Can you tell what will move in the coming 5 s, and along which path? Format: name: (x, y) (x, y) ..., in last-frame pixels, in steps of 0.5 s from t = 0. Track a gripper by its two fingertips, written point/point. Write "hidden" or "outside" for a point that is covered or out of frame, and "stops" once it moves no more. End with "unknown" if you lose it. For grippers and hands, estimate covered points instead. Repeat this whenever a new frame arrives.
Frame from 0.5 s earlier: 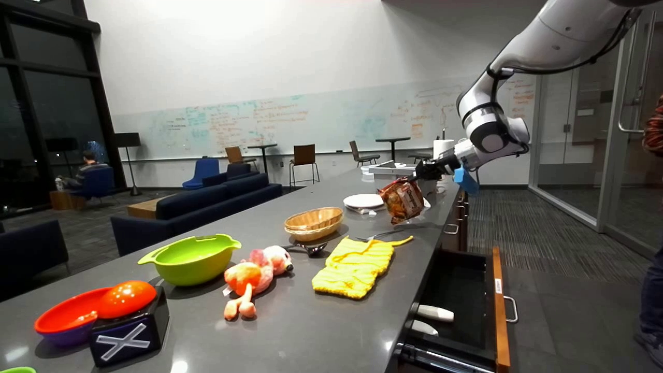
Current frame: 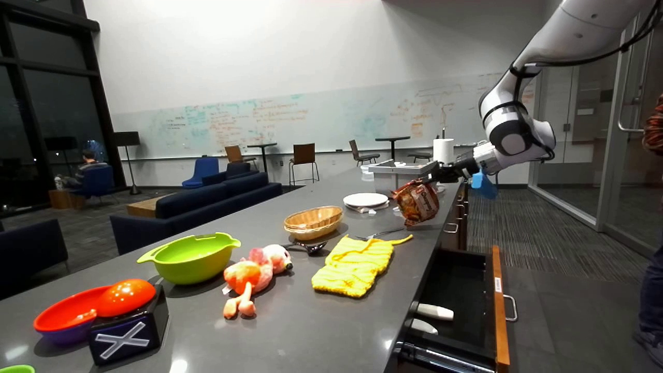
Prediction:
red-brown snack bag: (416, 202) (428, 206) (439, 210) (451, 207) (459, 214) (461, 226) (458, 246) (457, 261) stops
gripper: (423, 183)/(423, 183) (435, 189)/(435, 189) (446, 190)/(446, 190) (459, 186)/(459, 186) (466, 194)/(466, 193) (467, 204)/(467, 204) (461, 223)/(460, 223) (462, 248)/(462, 248) (464, 264)/(458, 260) (462, 270)/(448, 259) (461, 267)/(444, 254)

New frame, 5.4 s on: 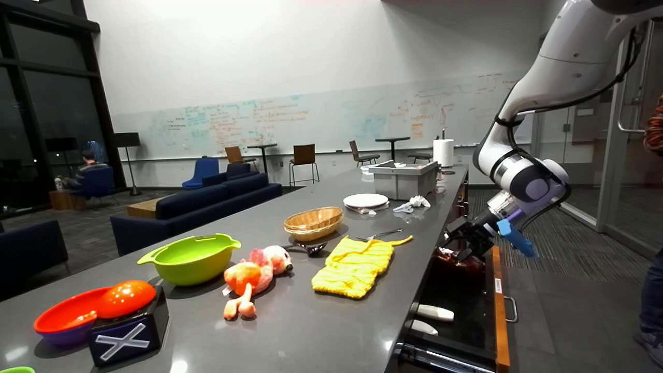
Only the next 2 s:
gripper: (458, 260)/(441, 247) (453, 253)/(438, 241) (452, 244)/(439, 232) (454, 223)/(441, 211) (455, 218)/(443, 207)

